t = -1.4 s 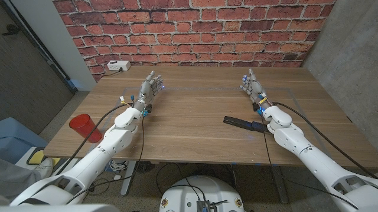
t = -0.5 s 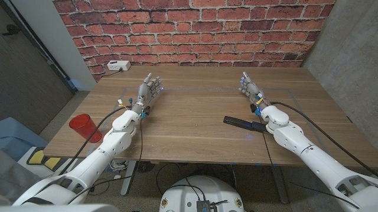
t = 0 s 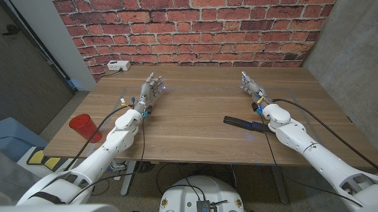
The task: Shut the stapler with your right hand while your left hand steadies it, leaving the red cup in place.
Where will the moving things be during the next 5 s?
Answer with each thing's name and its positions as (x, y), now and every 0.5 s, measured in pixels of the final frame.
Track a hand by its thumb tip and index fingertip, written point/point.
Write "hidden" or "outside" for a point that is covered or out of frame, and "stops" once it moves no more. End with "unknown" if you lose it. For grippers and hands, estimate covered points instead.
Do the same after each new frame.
right robot hand: (243, 72)/(243, 77) (238, 76)/(241, 77) (234, 80)/(240, 77) (230, 83)/(238, 77) (229, 86)/(238, 78) (229, 89)/(237, 79) (229, 91)/(237, 80) (230, 93)/(237, 81) (229, 96)/(237, 83) (229, 98)/(235, 84) (229, 99)/(235, 86)

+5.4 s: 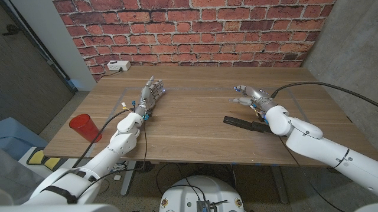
right robot hand: (229, 101)/(234, 88) (230, 103)/(235, 90) (231, 105)/(236, 91) (232, 107)/(236, 92) (230, 110)/(234, 96) (230, 112)/(233, 98) (229, 114)/(232, 100) (227, 116)/(231, 102) (226, 118)/(229, 105) (225, 120)/(229, 108) (225, 122)/(229, 110)

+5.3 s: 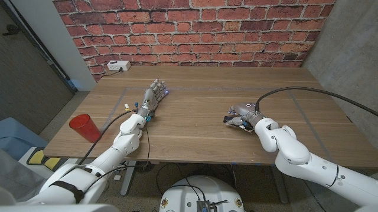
long black stapler: (252, 125) (252, 125) (252, 125) (252, 125) (252, 125) (251, 125) (250, 124) (248, 121) (247, 118) (246, 114) (245, 110)
right robot hand: (226, 123)/(229, 111) (227, 125)/(230, 113) (228, 126)/(231, 114) (228, 126)/(231, 115) (228, 125)/(230, 114) (227, 124)/(229, 114) (227, 123)/(228, 112) (225, 118)/(226, 107) (224, 114)/(225, 102) (222, 107)/(224, 96) (221, 101)/(223, 90)

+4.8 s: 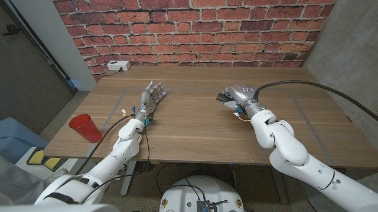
long black stapler: (245, 112) (245, 108) (245, 104) (244, 100) (242, 97) (239, 93) (236, 90) (235, 88) (233, 87) (233, 85) (233, 83)
left robot hand: (152, 81)/(161, 83) (152, 80)/(161, 81) (154, 80)/(162, 81) (156, 79)/(164, 80) (157, 78)/(165, 80) (157, 78)/(166, 79) (157, 77)/(166, 79) (158, 76)/(166, 77) (159, 75)/(167, 76) (160, 73)/(169, 75) (164, 72)/(172, 74)
right robot hand: (221, 104)/(223, 92) (221, 98)/(223, 87) (222, 93)/(225, 83) (223, 87)/(228, 76) (224, 80)/(231, 70) (225, 75)/(233, 65) (226, 70)/(235, 61) (229, 66)/(238, 59) (232, 63)/(241, 58) (236, 61)/(245, 57) (241, 59)/(249, 56)

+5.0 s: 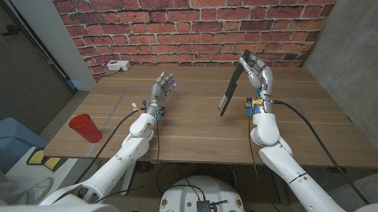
long black stapler: (233, 83) (233, 83) (233, 83) (234, 82) (235, 81) (237, 79) (238, 77) (239, 74) (240, 72) (242, 70) (243, 69)
left robot hand: (164, 72)/(172, 74) (167, 72)/(175, 74) (171, 71)/(180, 73) (177, 71)/(185, 73) (182, 72)/(189, 72) (187, 72)/(193, 72) (190, 72)/(196, 72) (192, 72)/(200, 72) (195, 72)/(203, 72) (198, 74)/(205, 73) (202, 76)/(207, 74)
right robot hand: (241, 59)/(249, 56) (243, 58)/(251, 56) (244, 58)/(252, 57) (247, 58)/(254, 57) (249, 57)/(256, 56) (252, 55)/(259, 55) (254, 53)/(261, 55) (257, 52)/(264, 54) (260, 50)/(266, 53) (262, 49)/(269, 52) (263, 48)/(270, 51)

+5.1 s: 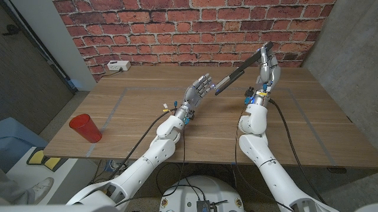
left robot hand: (203, 76)/(208, 74) (207, 77)/(211, 75) (210, 78)/(213, 76) (213, 79)/(216, 76) (217, 80)/(220, 77) (220, 80)/(224, 77) (222, 81)/(225, 78) stops

